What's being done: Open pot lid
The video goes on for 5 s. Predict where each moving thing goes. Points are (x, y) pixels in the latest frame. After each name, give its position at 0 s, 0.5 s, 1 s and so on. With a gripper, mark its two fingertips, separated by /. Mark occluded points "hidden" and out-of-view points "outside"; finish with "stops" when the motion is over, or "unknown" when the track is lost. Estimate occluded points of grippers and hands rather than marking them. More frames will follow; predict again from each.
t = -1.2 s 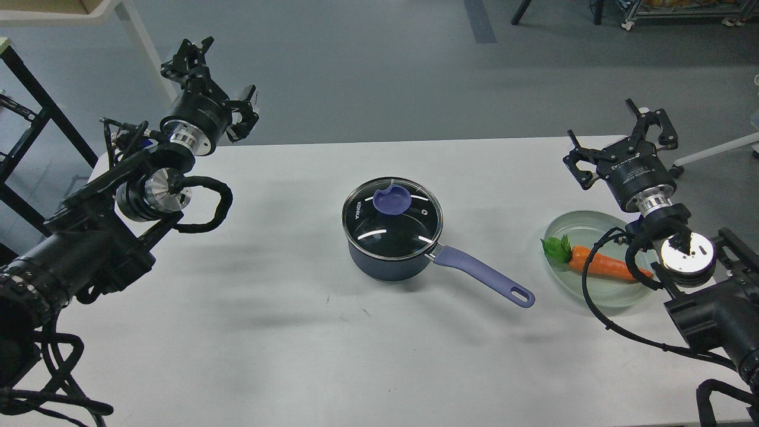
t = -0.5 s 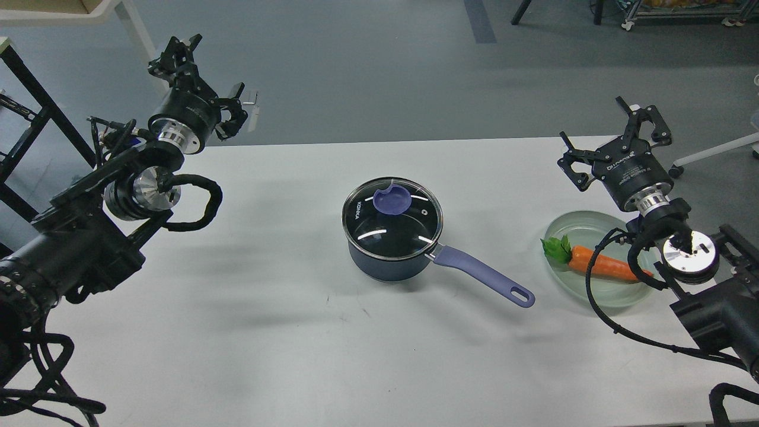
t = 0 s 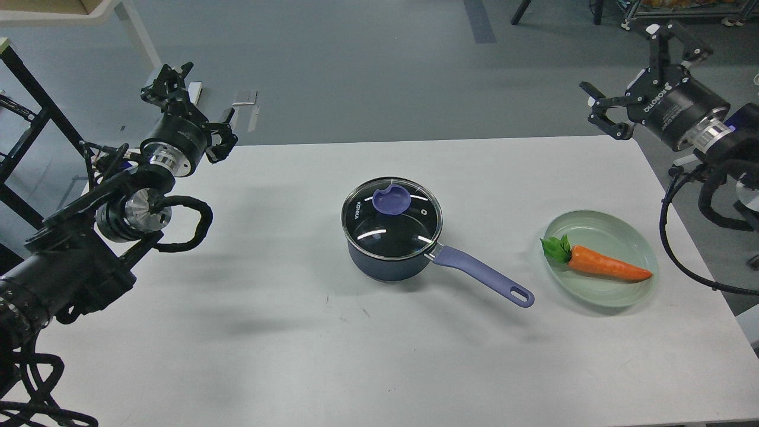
robot's left gripper: (191, 67)/(229, 109) (178, 96)/(214, 136) (197, 103)/(227, 145) (198, 96)/(227, 139) (205, 88)/(230, 133) (247, 78)/(256, 123) (355, 108)/(327, 117) (387, 192)/(357, 165) (397, 210)/(369, 177) (395, 225)/(369, 190) (397, 215)/(382, 195)
robot's right gripper: (633, 21)/(589, 76) (491, 79)/(514, 119) (474, 258)/(511, 239) (470, 283)/(494, 260) (474, 282)/(486, 271) (474, 281)/(484, 271) (474, 280)/(484, 271) (469, 283)/(479, 273) (463, 286)/(474, 276) stops

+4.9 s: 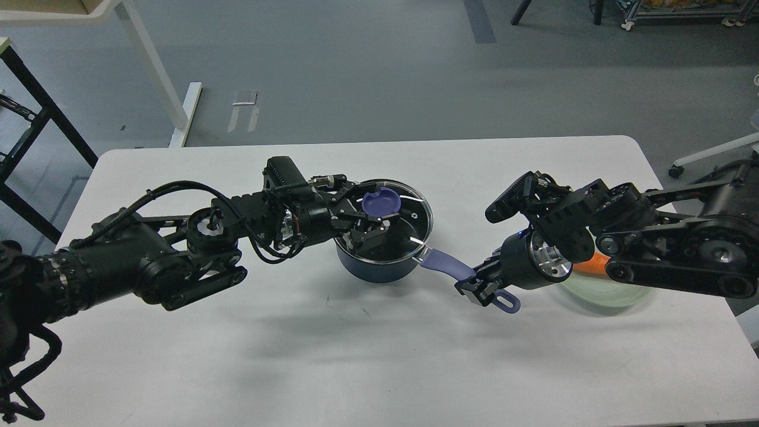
glass lid with purple knob: (382, 221) (375, 207) (303, 205) (237, 225) (224, 245) (219, 255) stops
robot's left gripper: (398, 217)/(381, 194) (399, 212)/(386, 194) (312, 166)/(296, 150) (230, 236)/(213, 222) (227, 246)/(209, 232) (230, 252)/(203, 230) (225, 227)/(190, 209) (201, 143)/(165, 145) (179, 72)/(166, 106) (188, 44)/(205, 90) (190, 44)/(222, 90)
robot's right gripper: (460, 288)/(470, 278) (461, 288)/(471, 278) (463, 288)/(473, 278) (464, 289)/(474, 278) (464, 289)/(475, 279) (466, 288)/(477, 277) (462, 292)/(484, 271) (453, 225)/(491, 203) (471, 85)/(507, 103) (522, 52)/(517, 107) (547, 37)/(501, 80)

